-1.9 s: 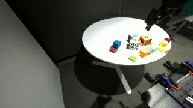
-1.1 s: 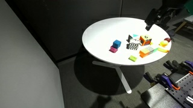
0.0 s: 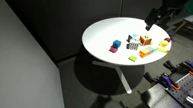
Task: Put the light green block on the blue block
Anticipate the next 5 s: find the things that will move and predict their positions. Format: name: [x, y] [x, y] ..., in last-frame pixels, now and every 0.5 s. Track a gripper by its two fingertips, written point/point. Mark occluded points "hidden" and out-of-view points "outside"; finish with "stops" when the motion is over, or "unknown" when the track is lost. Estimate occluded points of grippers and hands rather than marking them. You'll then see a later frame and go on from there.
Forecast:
gripper: [164, 24]/[148, 30] [163, 23]/[148, 28] [158, 20]/[143, 26] [159, 24]/[144, 29] [156, 25]/[141, 29] [152, 29]/[139, 30] [152, 29]/[139, 31] [152, 29]/[138, 31] [150, 34]/[138, 36] [146, 38]/[135, 40] [142, 41]/[134, 45]

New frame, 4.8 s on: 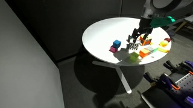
light green block: [134, 57] [134, 57] [134, 57] [134, 57] [134, 57] [134, 57] [134, 57] [134, 57] [133, 57] [132, 54] [129, 48]
gripper: [144, 40]/[134, 43] [141, 43]/[133, 47] [141, 43]/[133, 47] [141, 45]/[133, 49] [140, 48]/[133, 53] [138, 50]/[131, 55] [137, 52]/[132, 57] [136, 55]/[133, 58] [136, 55]/[133, 58] [134, 51]/[131, 54] [131, 46]/[128, 49]

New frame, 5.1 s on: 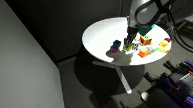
light green block: [128, 47] [124, 44] [121, 42] [118, 40] stops
gripper: [130, 45]/[127, 47] [126, 40]/[123, 43] [122, 38]/[118, 40] [120, 38]/[116, 40] [121, 37]/[114, 41] [120, 34]/[113, 38] [123, 31]/[115, 35] [131, 32]/[121, 37] [137, 31]/[126, 35] [141, 24]/[130, 29] [144, 20]/[132, 24]

